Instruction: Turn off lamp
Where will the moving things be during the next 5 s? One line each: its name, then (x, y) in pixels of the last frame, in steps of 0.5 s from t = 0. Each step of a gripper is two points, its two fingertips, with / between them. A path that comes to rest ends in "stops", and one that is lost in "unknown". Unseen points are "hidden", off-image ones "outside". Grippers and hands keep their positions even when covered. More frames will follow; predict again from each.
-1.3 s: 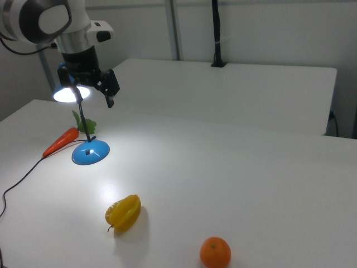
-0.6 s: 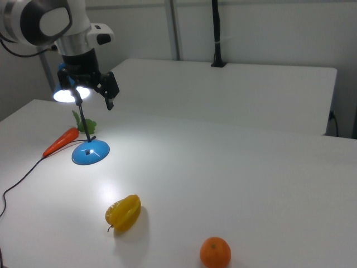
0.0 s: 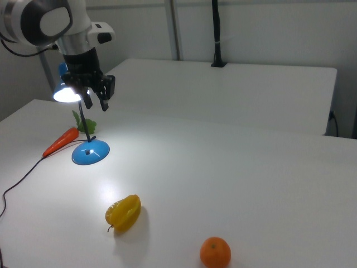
gripper: (107, 109)/(90, 106) (99, 109)/(99, 109) (94, 118)/(94, 118) (91, 121)/(90, 121) (90, 125)/(90, 125) (89, 135)/(89, 135) (88, 142)/(88, 142) (89, 148)/(89, 148) (89, 152)/(89, 152) stops

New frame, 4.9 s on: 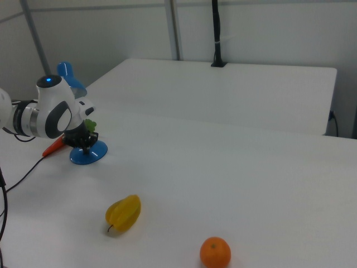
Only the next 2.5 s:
gripper: (88, 152)/(87, 152) (88, 154)/(88, 154) (88, 159)/(88, 159) (92, 158)/(78, 158) (99, 139)/(71, 138) (101, 120)/(73, 116)

